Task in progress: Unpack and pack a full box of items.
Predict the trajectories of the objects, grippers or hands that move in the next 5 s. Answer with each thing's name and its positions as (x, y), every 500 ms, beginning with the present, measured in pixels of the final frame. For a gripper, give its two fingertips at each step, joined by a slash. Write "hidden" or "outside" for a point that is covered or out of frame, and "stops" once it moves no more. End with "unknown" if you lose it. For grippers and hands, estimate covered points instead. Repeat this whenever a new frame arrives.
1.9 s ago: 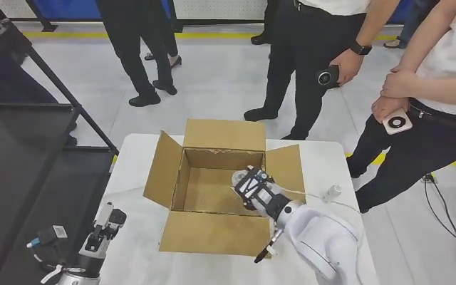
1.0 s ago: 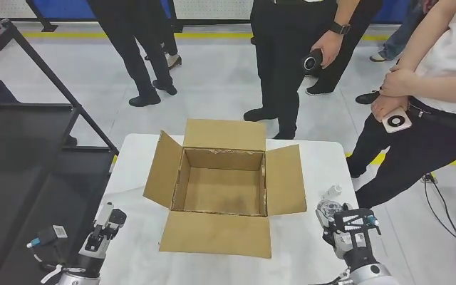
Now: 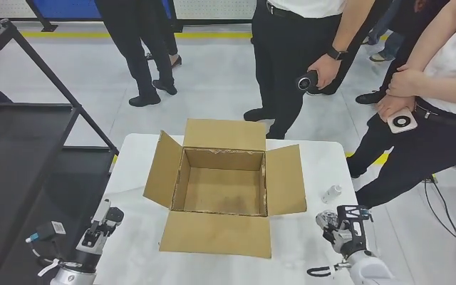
silver metal motor part: (326, 220) (321, 221) (316, 222) stops
cardboard box: (223, 185) (223, 185) (223, 185) (223, 185) (223, 185) (223, 185) (223, 185) (223, 185) (223, 185) (220, 186) (214, 187)
robot's right gripper: (319, 217)/(336, 217) (311, 218)/(326, 218) (309, 218)/(324, 218) (304, 220)/(327, 220) (306, 217)/(346, 217) (320, 210)/(363, 213) (321, 196)/(346, 198) (333, 189)/(339, 193) (319, 170)/(313, 184) (300, 166)/(293, 179) (253, 169)/(259, 177)

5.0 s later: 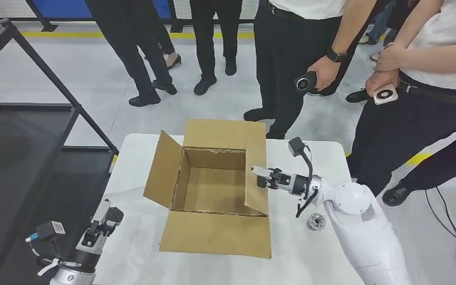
silver metal motor part: (316, 222) (316, 222) (316, 222) (316, 222) (316, 222) (316, 222) (318, 220) (321, 219) (318, 216) (303, 206) (271, 189)
robot's right gripper: (253, 169)/(259, 177) (248, 170)/(256, 176) (271, 191)/(281, 183) (282, 198)/(296, 189) (287, 216)/(315, 199) (303, 229)/(339, 218) (305, 225)/(341, 219) (307, 223)/(331, 219) (310, 220)/(324, 217) (297, 213)/(312, 204) (260, 193)/(274, 182)

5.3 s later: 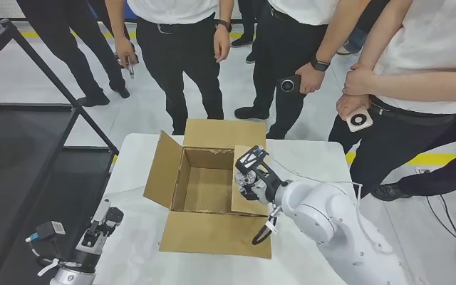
silver metal motor part: (246, 178) (244, 178) (225, 173) (206, 167) (196, 173) (195, 175) (195, 177) (196, 179) (197, 178) (199, 180) hidden
robot's left gripper: (114, 209)/(105, 201) (114, 209)/(105, 201) (114, 210)/(105, 201) (108, 214)/(97, 205) (113, 218)/(103, 212) stops
robot's right gripper: (235, 185)/(249, 173) (234, 185)/(248, 173) (226, 184)/(239, 171) (203, 175)/(214, 161) (193, 184)/(202, 171) (193, 185)/(203, 173) (201, 189)/(207, 181) (204, 187)/(205, 187) (190, 183)/(193, 177) (176, 190)/(193, 161) (182, 198)/(207, 159)

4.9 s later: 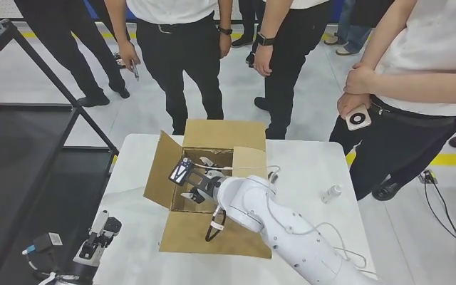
robot's left gripper: (112, 219)/(103, 212) (112, 219)/(103, 212) (112, 219)/(103, 212) (112, 219)/(103, 212) (112, 219)/(103, 212) (109, 214)/(99, 206) stops
robot's right gripper: (182, 198)/(207, 159) (184, 195)/(210, 155) (223, 205)/(249, 160) (271, 209)/(294, 165) (273, 213)/(293, 167) (285, 209)/(290, 164) (298, 208)/(295, 164) (292, 198)/(296, 157) (290, 197)/(298, 159) (285, 197)/(294, 160) (277, 194)/(287, 158)

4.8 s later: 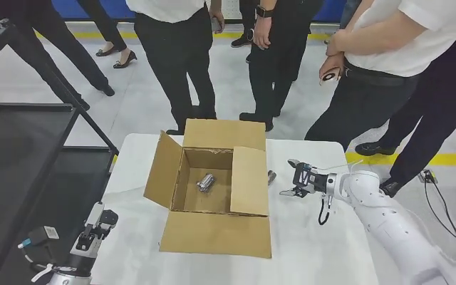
robot's right gripper: (280, 196)/(289, 160) (277, 195)/(286, 158) (277, 195)/(286, 158) (274, 200)/(286, 166) (272, 195)/(286, 165) (267, 197)/(282, 167) (266, 195)/(283, 166) (263, 194)/(281, 165) (260, 195)/(276, 165) stops

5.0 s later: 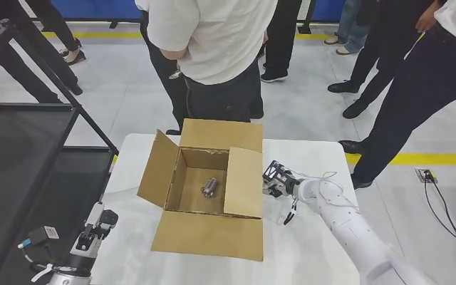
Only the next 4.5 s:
small metal cylinder: (266, 182) (268, 179) (272, 172) (275, 163) (262, 161) (239, 163) (231, 163) (222, 167) (205, 178) (196, 191)
robot's left gripper: (109, 212)/(98, 204) (109, 212)/(98, 204) (109, 212)/(98, 204) (109, 212)/(98, 204) (109, 212)/(98, 204) (109, 212)/(98, 204) (109, 212)/(98, 204) (108, 212)/(97, 203) (103, 217)/(90, 209) (102, 219)/(88, 212)
robot's right gripper: (259, 194)/(277, 167) (264, 181)/(271, 173) (272, 177)/(279, 169) (276, 171)/(282, 163) (269, 155)/(275, 145) (239, 170)/(244, 156) (229, 171)/(233, 158) (224, 175)/(228, 161) (199, 189)/(200, 176) (193, 198)/(194, 186)

